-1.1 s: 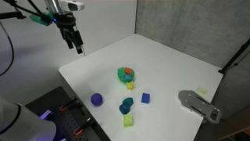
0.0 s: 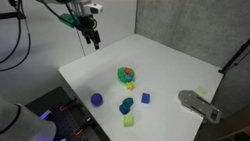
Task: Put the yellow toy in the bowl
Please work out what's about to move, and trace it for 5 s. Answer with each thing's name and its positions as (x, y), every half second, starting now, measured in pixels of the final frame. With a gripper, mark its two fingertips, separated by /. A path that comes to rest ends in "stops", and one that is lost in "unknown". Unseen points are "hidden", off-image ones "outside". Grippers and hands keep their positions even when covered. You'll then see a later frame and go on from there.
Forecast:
gripper: (97, 50)/(89, 45) (114, 51)/(107, 44) (126, 59)/(121, 52) (129, 70)/(126, 61) (128, 72)/(126, 63) (129, 75)/(128, 66) (130, 78)/(132, 68) (132, 83)/(135, 74) (133, 88)/(136, 80) (131, 91)/(134, 83) (129, 89)/(132, 81)

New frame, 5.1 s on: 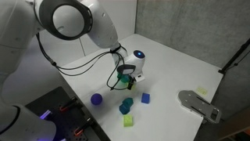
yellow spiky toy: (130, 85) (131, 86) (132, 85) (136, 79) (136, 71) (130, 72) (126, 76) stops
gripper: (129, 89)/(132, 81) (129, 88)/(132, 80) (131, 87)/(132, 82) (136, 82)/(138, 77) (136, 72)/(137, 67) (129, 74)/(130, 69) (129, 75)/(130, 66) (128, 63)/(128, 53) (126, 56)/(123, 47) (126, 53)/(120, 44) (121, 40)/(111, 32)

